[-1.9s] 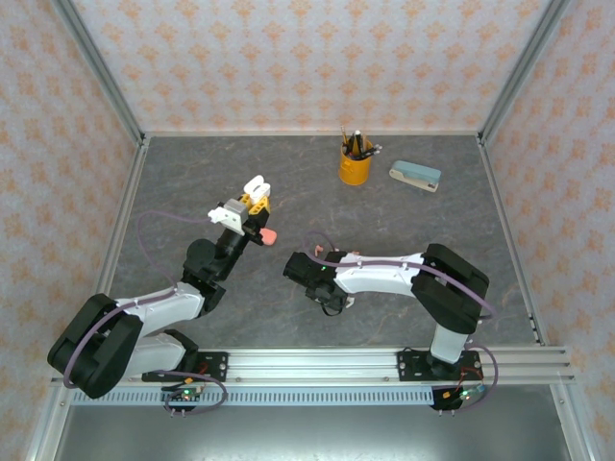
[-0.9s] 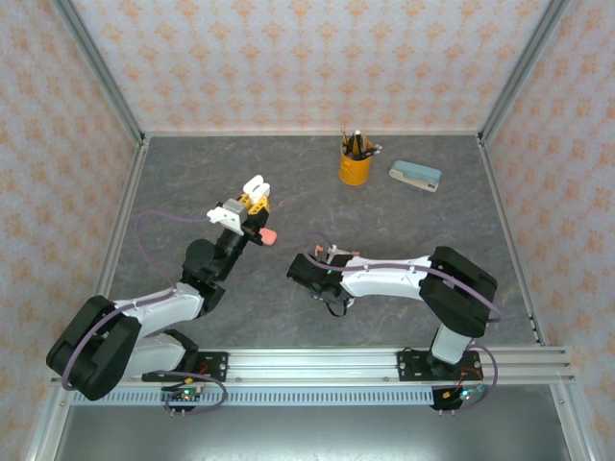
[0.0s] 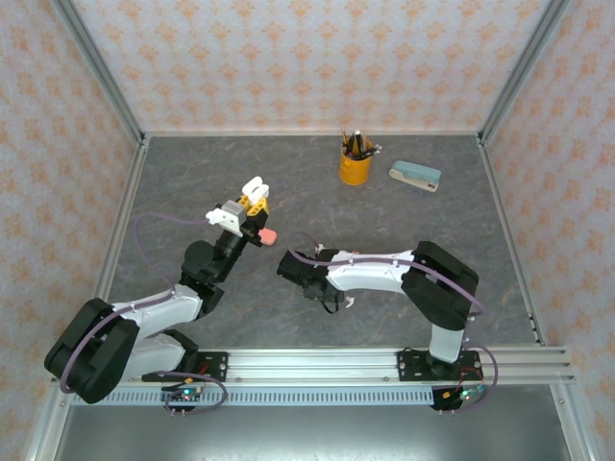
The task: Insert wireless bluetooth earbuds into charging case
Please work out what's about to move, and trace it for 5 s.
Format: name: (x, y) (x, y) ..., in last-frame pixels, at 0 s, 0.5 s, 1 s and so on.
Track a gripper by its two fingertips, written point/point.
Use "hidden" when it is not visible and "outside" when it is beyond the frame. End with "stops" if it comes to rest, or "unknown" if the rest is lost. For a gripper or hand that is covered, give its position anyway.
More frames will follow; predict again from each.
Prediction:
white charging case: (256, 191) (256, 191) (256, 191) (256, 191) (256, 191) (258, 197) (267, 196) (277, 195) (286, 194) stops
left gripper: (247, 195)/(265, 200) (247, 195)/(265, 200) (247, 195)/(265, 200) (247, 195)/(265, 200) (247, 195)/(265, 200) (249, 200)/(266, 206) (259, 198)/(275, 206) (268, 197)/(285, 206) (278, 196)/(294, 206) stops
right gripper: (317, 289)/(328, 284) (318, 286)/(326, 283) (319, 286)/(325, 283) (320, 286)/(325, 283) (323, 285)/(328, 282) (327, 270)/(332, 267) (315, 243)/(320, 239) (304, 216)/(308, 212) (293, 189)/(296, 184) (286, 186)/(289, 181) (284, 188)/(287, 183)

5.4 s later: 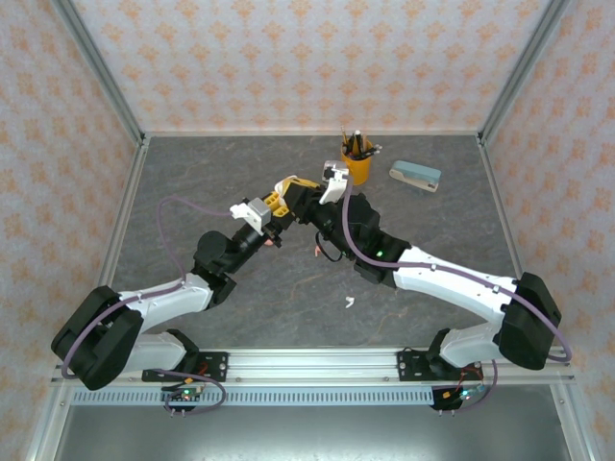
white charging case: (287, 190) (287, 190) (289, 189) (289, 189) (289, 189) (289, 189) (288, 188) (289, 189) (288, 187) (287, 198) (289, 207)
white earbud: hidden hidden hidden hidden hidden hidden hidden hidden (294, 188) (293, 199) (295, 208)
left gripper: (278, 191)/(293, 203) (278, 191)/(293, 203) (279, 190)/(295, 202) (280, 190)/(295, 202) (280, 190)/(295, 202) (279, 190)/(295, 201) (278, 190)/(293, 201) (280, 191)/(295, 202) (278, 190)/(293, 201) (277, 200)/(293, 210) (279, 208)/(294, 219)
right gripper: (283, 190)/(286, 185) (283, 191)/(286, 186) (285, 193)/(288, 189) (285, 194)/(288, 189) (285, 194)/(288, 189) (285, 195)/(288, 190) (283, 195)/(287, 190) (283, 197)/(291, 191) (284, 202)/(297, 195) (307, 198)/(313, 189) (306, 213)/(309, 205)

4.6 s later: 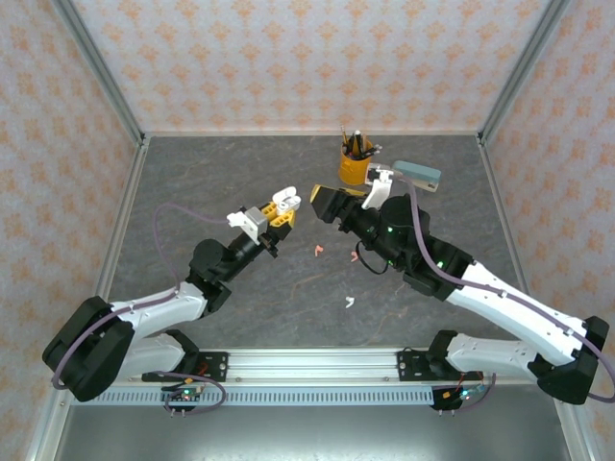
white charging case: (286, 200) (290, 209) (290, 212) (290, 213) (290, 214) (290, 214) (290, 214) (289, 214) (288, 214) (287, 213) (279, 212)
white earbud: (293, 201) (296, 210) (296, 213) (295, 214) (295, 215) hidden hidden hidden (295, 216) (294, 215) (285, 213)
left gripper: (277, 202)/(293, 211) (279, 210)/(295, 221) (280, 212)/(295, 224) (280, 213)/(295, 225) (281, 214)/(295, 227) (281, 214)/(295, 227) (280, 214)/(295, 227) (279, 214)/(294, 227) (279, 214)/(294, 227) (278, 214)/(293, 226) (269, 213)/(285, 223)
right gripper: (311, 198)/(316, 188) (304, 216)/(307, 209) (301, 219)/(303, 212) (298, 217)/(300, 211) (295, 217)/(297, 211) (291, 220)/(293, 214) (289, 222)/(291, 216) (290, 223)/(292, 217) (298, 223)/(300, 217) (307, 220)/(308, 213) (348, 271)/(359, 266)

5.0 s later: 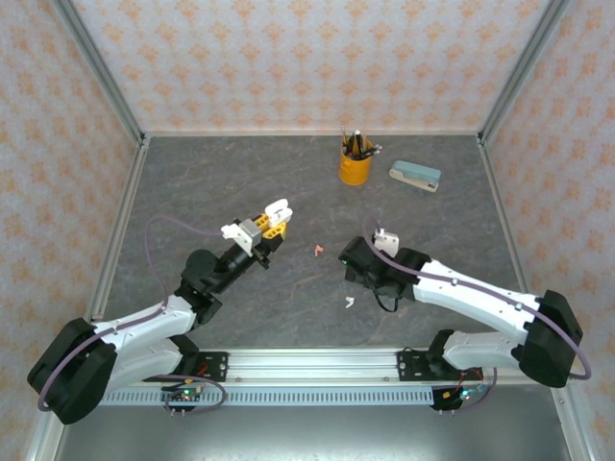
right gripper: (348, 271)/(359, 266) (346, 287)/(359, 283) (344, 297)/(357, 293) (343, 301)/(356, 297) (343, 303)/(356, 299) (343, 303)/(354, 299) (345, 303)/(351, 299) (345, 303)/(351, 299) (346, 303)/(351, 299) (348, 296)/(352, 292) (345, 258)/(350, 254)

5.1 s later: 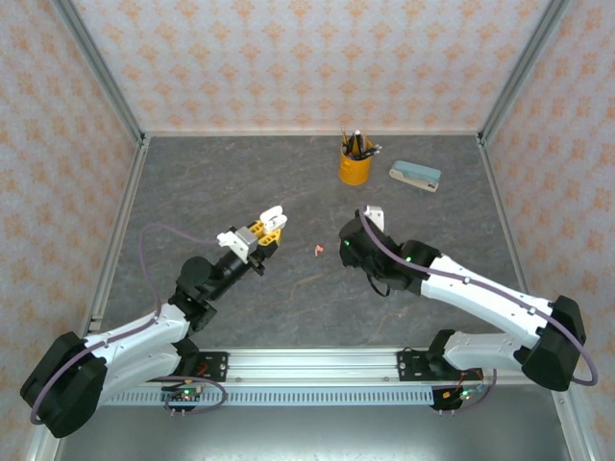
white charging case: (273, 219) (287, 217) (297, 210) (296, 207) stops
white earbud: (281, 220) (294, 218) (303, 211) (301, 209) hidden hidden hidden hidden hidden hidden hidden
left gripper: (263, 220)/(281, 230) (277, 216)/(293, 228) (287, 208)/(302, 222) (286, 206)/(303, 219) stops
right gripper: (344, 250)/(349, 246) (318, 208)/(322, 203) (304, 196)/(307, 191) (300, 202)/(303, 197) (298, 206)/(301, 202) (298, 208)/(300, 203) (297, 209)/(300, 204) (297, 211)/(300, 206) (297, 213)/(300, 208) (297, 212)/(301, 207) (301, 198)/(304, 192)

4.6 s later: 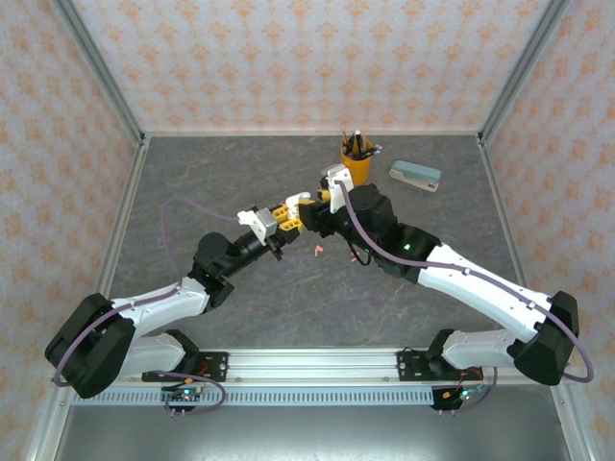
white charging case: (299, 205) (299, 205) (300, 205) (301, 205) (303, 208) (305, 210) (305, 210) (318, 206) (329, 212) hidden (331, 217)
left gripper: (288, 204)/(304, 217) (289, 204)/(305, 217) (290, 204)/(306, 216) (290, 204)/(307, 216) (293, 205)/(308, 219) (294, 206)/(309, 219) (295, 206)/(309, 218) (310, 206)/(324, 211) (322, 210)/(337, 214) (320, 216)/(340, 218) (306, 203)/(327, 203)
right gripper: (297, 212)/(301, 206) (302, 194)/(305, 188) (307, 176)/(309, 170) (311, 158)/(313, 152) (305, 179)/(307, 173) (307, 197)/(309, 191) (322, 209)/(324, 204) (348, 228)/(351, 222) (353, 231)/(356, 226) stops

